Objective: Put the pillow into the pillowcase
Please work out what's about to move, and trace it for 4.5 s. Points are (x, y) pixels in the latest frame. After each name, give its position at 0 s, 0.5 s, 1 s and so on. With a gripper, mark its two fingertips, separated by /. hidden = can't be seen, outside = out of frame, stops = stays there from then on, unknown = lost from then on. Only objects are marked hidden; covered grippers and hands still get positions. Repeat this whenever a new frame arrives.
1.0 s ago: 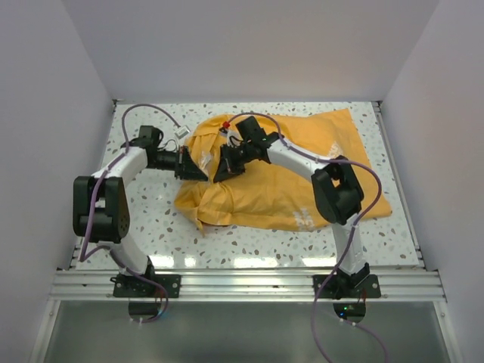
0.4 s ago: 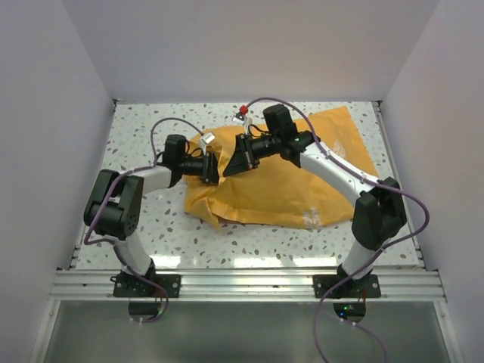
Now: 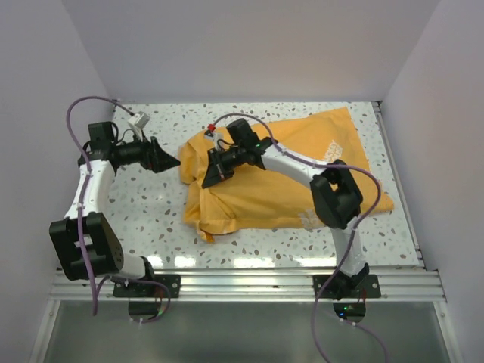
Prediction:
orange Mickey Mouse pillowcase with pillow inside: (284, 175) (272, 174) (273, 173) (280, 159) (283, 153) (279, 149) (275, 149) (277, 182) (270, 186) (268, 185)
robot's left gripper: (169, 155)/(180, 162) (160, 168)/(175, 176) (193, 192)/(205, 206) (180, 147)/(197, 161) (172, 186)/(188, 199) (185, 184)/(185, 184) (157, 126)/(157, 126) (157, 118)/(157, 118) (154, 94)/(175, 103) (150, 140)/(173, 150)
robot's right gripper: (203, 186)/(203, 186) (217, 155)/(229, 149) (301, 209)/(316, 196) (316, 172)/(336, 159) (345, 210)/(367, 202) (352, 202)/(352, 202) (383, 130)/(384, 130) (382, 114)/(383, 114) (348, 105)/(374, 100) (344, 153)/(370, 146)

